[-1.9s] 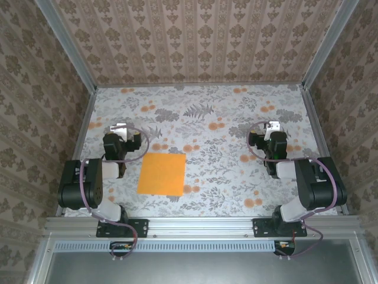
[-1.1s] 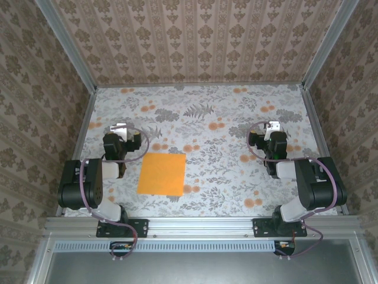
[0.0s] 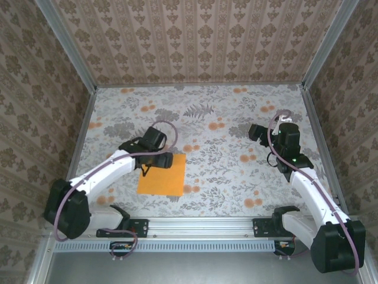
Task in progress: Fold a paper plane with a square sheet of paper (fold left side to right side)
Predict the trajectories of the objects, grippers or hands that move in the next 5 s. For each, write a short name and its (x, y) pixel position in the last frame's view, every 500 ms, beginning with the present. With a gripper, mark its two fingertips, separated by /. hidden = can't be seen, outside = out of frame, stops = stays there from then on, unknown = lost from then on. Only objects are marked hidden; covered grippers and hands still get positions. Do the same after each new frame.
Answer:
orange paper sheet: (162, 174) (162, 174) (180, 157) (187, 152) (188, 152) (188, 152) (189, 152) (191, 148) (200, 131) (201, 129) (201, 133)
robot's left gripper: (151, 157)/(167, 160) (159, 174)/(171, 176) (176, 158)/(187, 159) (176, 151)/(187, 151) (168, 160)/(176, 158) (171, 164)/(177, 162) (172, 163)/(178, 161) (160, 149)/(170, 146) (162, 119)/(170, 122) (185, 116)/(186, 126) (188, 124)/(188, 124)
robot's right gripper: (254, 127)/(274, 132) (253, 128)/(272, 133) (248, 129)/(267, 133) (228, 130)/(247, 132) (199, 137)/(218, 135) (193, 142)/(211, 139) (188, 149)/(201, 146) (191, 148)/(195, 148) (201, 127)/(203, 126) (203, 128)/(203, 127) (209, 122)/(215, 118)

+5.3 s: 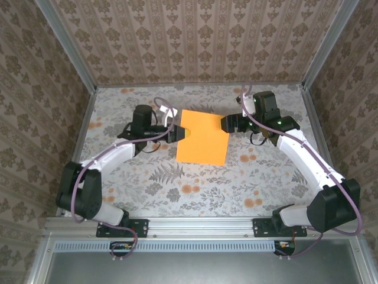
orange paper sheet: (203, 138) (199, 153) (197, 159) (201, 159) (205, 158) stops
robot's left gripper: (189, 133)/(189, 133) (186, 153)/(186, 153) (182, 155)/(185, 154) (192, 148)/(198, 146) (197, 149)/(202, 147) (198, 149)/(201, 148) (197, 149)/(201, 147) (191, 155)/(199, 153) (194, 158)/(201, 157) stops
robot's right gripper: (222, 123)/(237, 120) (219, 141)/(224, 142) (210, 151)/(213, 152) (210, 151)/(213, 152) (213, 140)/(219, 142) (204, 144)/(208, 147) (206, 149)/(206, 149) (214, 152)/(214, 152) (214, 151)/(216, 152) (225, 141)/(236, 144) (226, 141)/(236, 144)

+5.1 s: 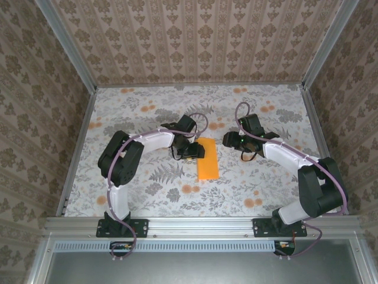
robot's left gripper: (194, 158)/(202, 158) (194, 158)/(202, 158) (194, 158)/(202, 158) (194, 158)/(202, 158) (194, 158)/(202, 158) (192, 158)/(201, 158) (201, 154)/(204, 153) (201, 159)/(203, 159) (197, 161)/(198, 161) (196, 157)/(197, 157) (202, 159)/(203, 159)
robot's right gripper: (225, 141)/(236, 144) (224, 141)/(234, 144) (223, 142)/(233, 144) (217, 153)/(219, 154) (211, 156)/(212, 156) stops

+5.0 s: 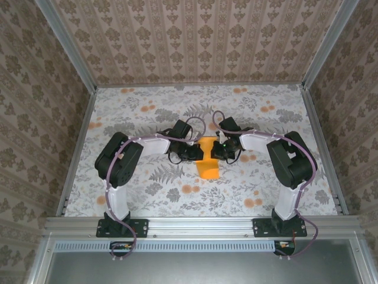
robot's left gripper: (202, 159)/(203, 159) (201, 161)/(202, 161) (201, 161)/(202, 161) (201, 161)/(202, 161) (201, 161)/(202, 161) (202, 167)/(203, 167) (202, 173)/(203, 173) (204, 178)/(205, 179) (205, 183)/(206, 183) (199, 176)/(200, 177) (198, 155)/(199, 154)
robot's right gripper: (213, 158)/(213, 158) (213, 158)/(213, 158) (215, 152)/(215, 152) (208, 150)/(209, 150) (209, 150)/(210, 150) stops

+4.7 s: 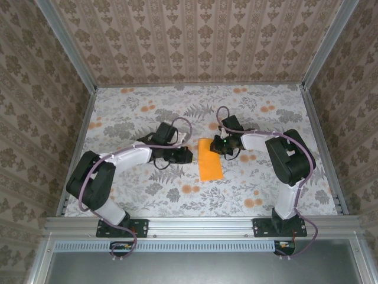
robot's left gripper: (191, 160)/(193, 160) (203, 155)/(204, 155) (203, 157)/(204, 157) (203, 157)/(204, 157) (203, 156)/(205, 157) (202, 152)/(204, 152) (201, 151)/(202, 151) (199, 141)/(200, 141) (191, 132)/(194, 131) (195, 141)/(198, 141) (198, 150)/(201, 150)
robot's right gripper: (212, 150)/(212, 150) (211, 150)/(211, 150) (210, 149)/(211, 150) (214, 158)/(214, 158) (214, 170)/(215, 170) (215, 170)/(215, 170) (215, 171)/(215, 171) (215, 170)/(215, 170) (211, 168)/(211, 168) (215, 153)/(225, 156) (217, 157)/(226, 161)

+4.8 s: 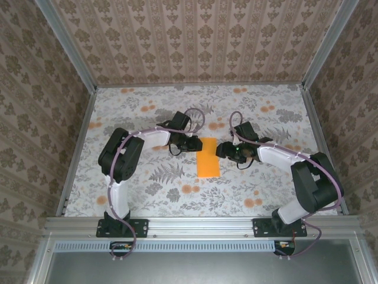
robot's left gripper: (199, 150)/(201, 150) (198, 150)/(201, 150) (198, 150)/(201, 150) (199, 151)/(201, 151) (194, 144)/(201, 144) (187, 150)/(197, 155) (208, 164)/(219, 177) (206, 164)/(217, 179) (211, 169)/(213, 173) (209, 170)/(209, 170) (204, 162)/(204, 162)
robot's right gripper: (218, 154)/(228, 157) (216, 162)/(224, 165) (213, 168)/(220, 171) (212, 168)/(219, 171) (209, 163)/(215, 167) (206, 151)/(212, 155) (207, 151)/(212, 155) (207, 151)/(212, 155) (208, 152)/(213, 156) (208, 151)/(214, 155) (217, 139)/(226, 145)

